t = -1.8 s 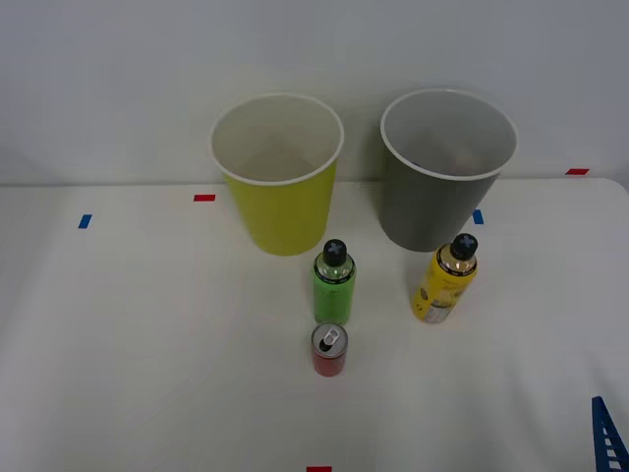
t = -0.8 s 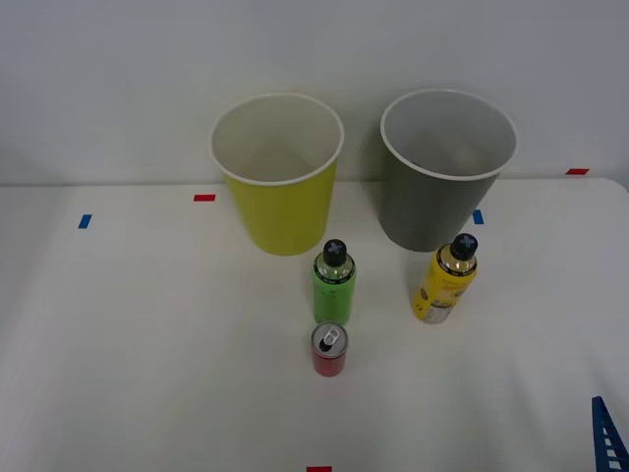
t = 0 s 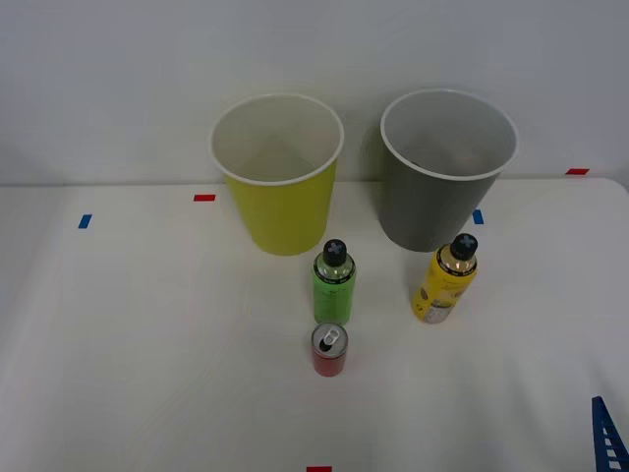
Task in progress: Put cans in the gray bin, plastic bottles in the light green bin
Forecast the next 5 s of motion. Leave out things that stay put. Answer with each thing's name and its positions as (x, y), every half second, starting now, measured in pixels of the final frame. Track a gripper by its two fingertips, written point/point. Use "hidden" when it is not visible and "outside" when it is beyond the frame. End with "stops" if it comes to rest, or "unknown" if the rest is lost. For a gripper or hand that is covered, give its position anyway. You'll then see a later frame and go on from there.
yellow plastic bottle: (445, 281) (445, 281) (445, 281) (445, 281) (445, 281) (445, 281) (445, 281) (445, 281) (445, 281) (452, 281) (458, 281)
robot's right gripper: (602, 406)/outside (602, 406)/outside (574, 414)/outside (491, 359)/(561, 348) (443, 310)/(512, 299) (429, 289)/(492, 279) (421, 273)/(482, 263) (414, 268)/(475, 257) (416, 267)/(476, 255) (434, 259)/(458, 254) (444, 258)/(456, 256)

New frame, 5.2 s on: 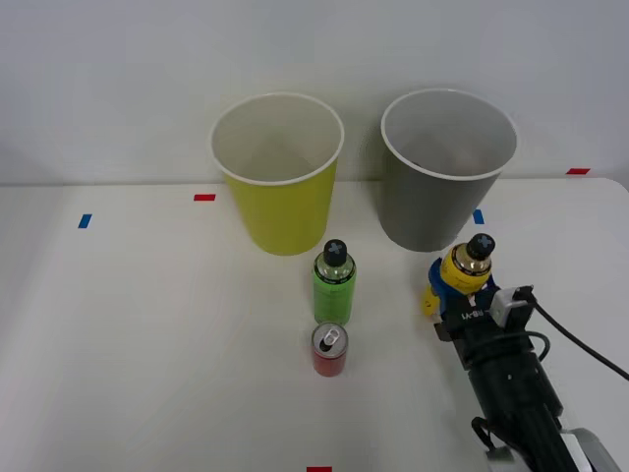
yellow plastic bottle: (459, 281) (469, 259) (434, 205) (377, 135) (319, 65) (286, 52) (262, 43) (265, 52) (268, 156) (281, 188) (280, 189)
robot's right gripper: (445, 259)/(457, 257) (464, 247)/(477, 245) (453, 155)/(464, 156) (380, 78)/(393, 81) (308, 36)/(321, 40) (257, 11)/(271, 14) (242, 19)/(257, 20) (244, 23)/(268, 25) (221, 27)/(292, 35) (223, 29)/(293, 37) (222, 22)/(293, 29)

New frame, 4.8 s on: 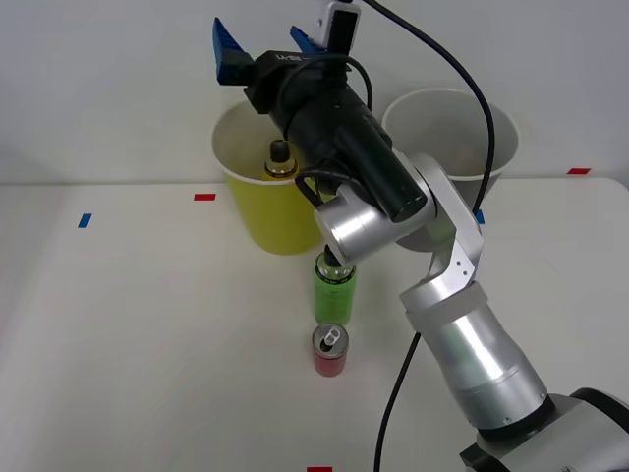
robot's right gripper: (221, 25)/(291, 33) (235, 18)/(305, 24) (277, 19)/(343, 30) (366, 130)/(432, 125) (444, 231)/(517, 220) (480, 316)/(563, 301) (496, 363)/(575, 352) (526, 400)/(608, 398) (535, 417)/(615, 422) (541, 423)/(600, 428) (525, 417)/(594, 417)

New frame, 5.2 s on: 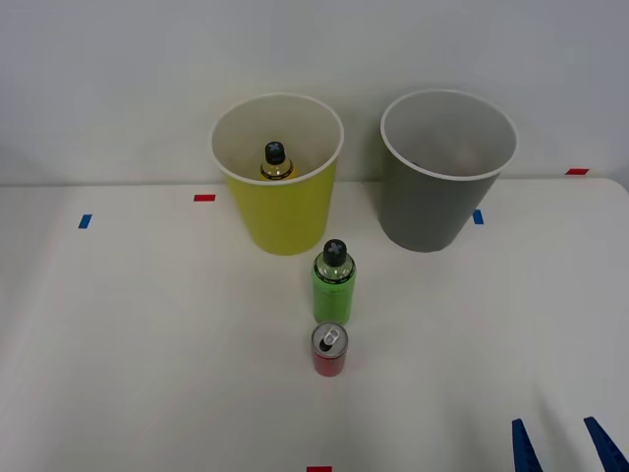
robot's right gripper: (522, 427)/(588, 426) (527, 438)/(585, 427) (525, 419)/(577, 398) (525, 402)/(578, 386) (528, 403)/(582, 391) (531, 392)/(587, 377) (525, 395)/(586, 371) (533, 395)/(595, 374) (533, 392)/(595, 370) stops

